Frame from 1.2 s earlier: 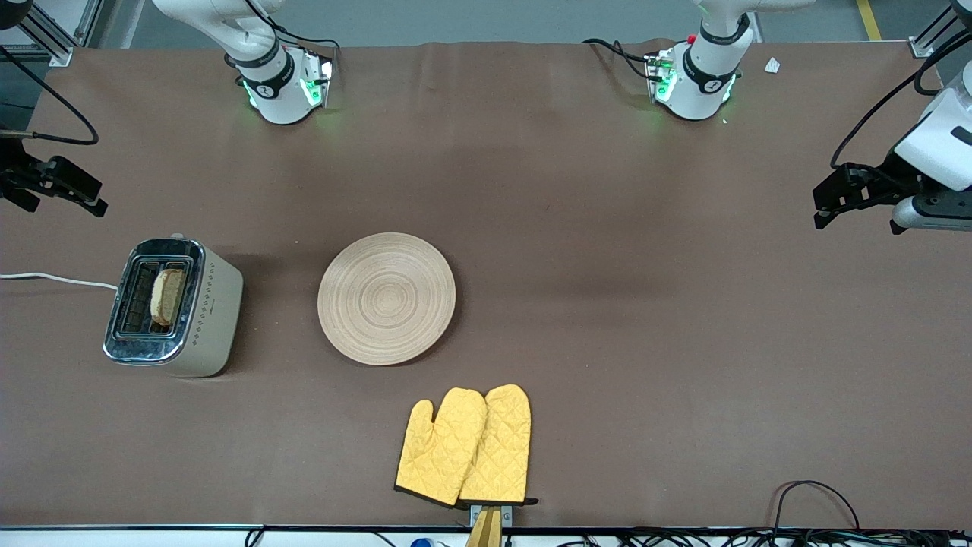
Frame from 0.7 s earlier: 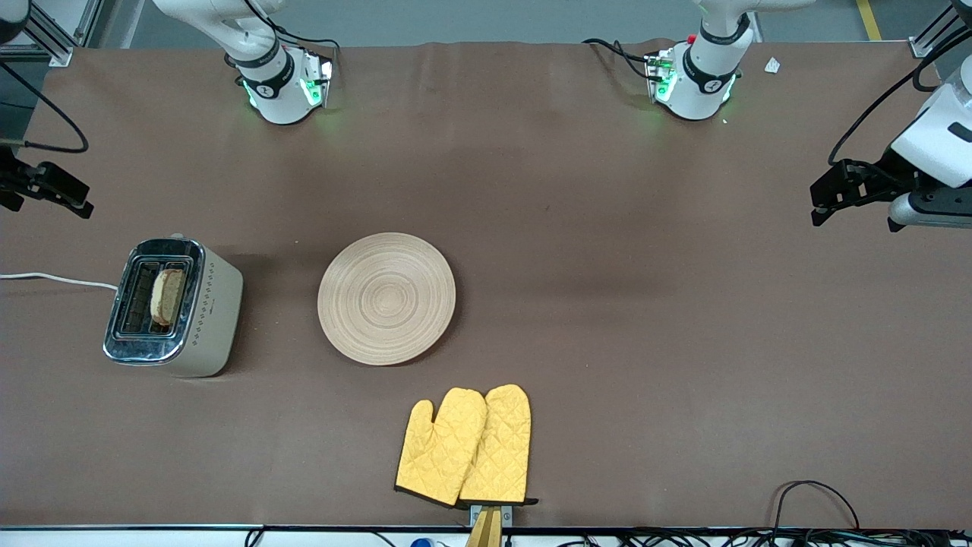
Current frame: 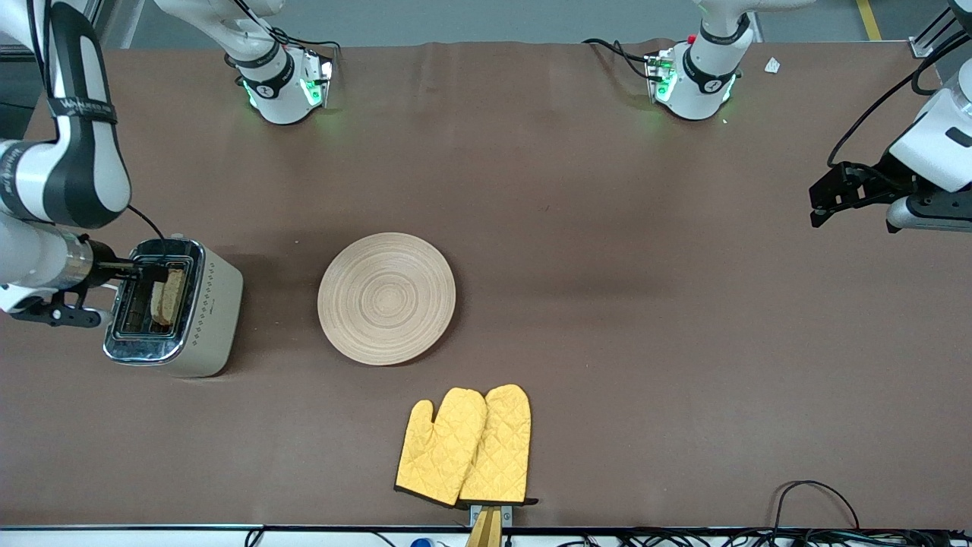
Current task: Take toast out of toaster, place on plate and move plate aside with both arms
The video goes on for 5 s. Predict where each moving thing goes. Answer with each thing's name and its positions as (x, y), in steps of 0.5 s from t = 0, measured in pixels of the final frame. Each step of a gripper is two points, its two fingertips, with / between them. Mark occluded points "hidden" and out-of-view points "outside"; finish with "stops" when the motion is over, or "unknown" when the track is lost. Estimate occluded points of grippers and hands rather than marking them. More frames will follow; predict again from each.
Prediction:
slice of toast: (170, 298) (168, 300) (190, 299) (295, 298) (390, 306) (370, 314) (359, 316) stops
robot's left gripper: (816, 222)/(886, 228) (816, 222)/(886, 228) (816, 222)/(886, 228) (817, 223)/(886, 228) (817, 223)/(886, 228) (817, 223)/(886, 228) (817, 222)/(886, 228) (800, 224)/(867, 231) (659, 256)/(698, 265) (505, 294)/(537, 297) (426, 296)/(457, 300)
robot's right gripper: (111, 269)/(161, 275) (152, 281)/(178, 283) (156, 291)/(162, 292) (316, 273)/(322, 272) (380, 281)/(385, 281) (365, 293)/(369, 293) (279, 293)/(308, 291) (143, 252)/(193, 250) (22, 216)/(81, 222) (13, 204)/(77, 207) outside/(60, 203)

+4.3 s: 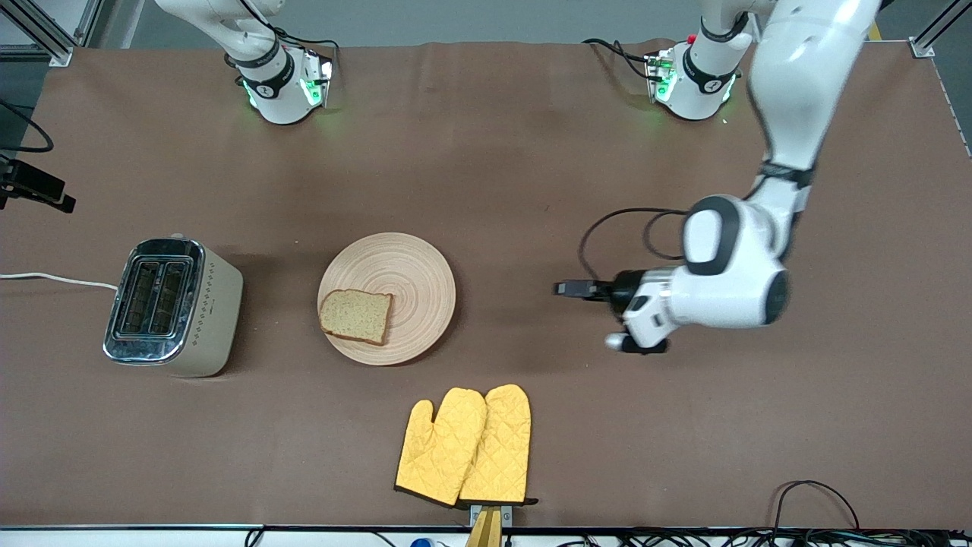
slice of toast: (357, 316) (357, 316) (357, 316) (361, 320) (398, 328) (520, 324) (648, 328) (665, 327) stops
round wooden plate: (386, 298) (386, 298) (386, 298) (391, 303) (431, 311) (559, 312) (683, 316) (697, 315) stops
robot's left gripper: (557, 288)/(589, 292) (442, 296)/(473, 300) (423, 298)/(444, 302) (432, 306)/(437, 307) (479, 322)/(482, 324) (620, 333)/(622, 334) (751, 332)/(752, 334) (752, 327)/(752, 329) (768, 333)/(775, 347) (770, 354)/(807, 384) (784, 302)/(849, 318)
robot's right gripper: (6, 202)/(69, 206) (10, 204)/(74, 207) outside/(23, 183) outside/(26, 182) outside/(26, 181) outside/(24, 179) outside/(21, 178) outside/(24, 176) outside/(27, 175) (11, 160)/(79, 160) (42, 169)/(112, 168)

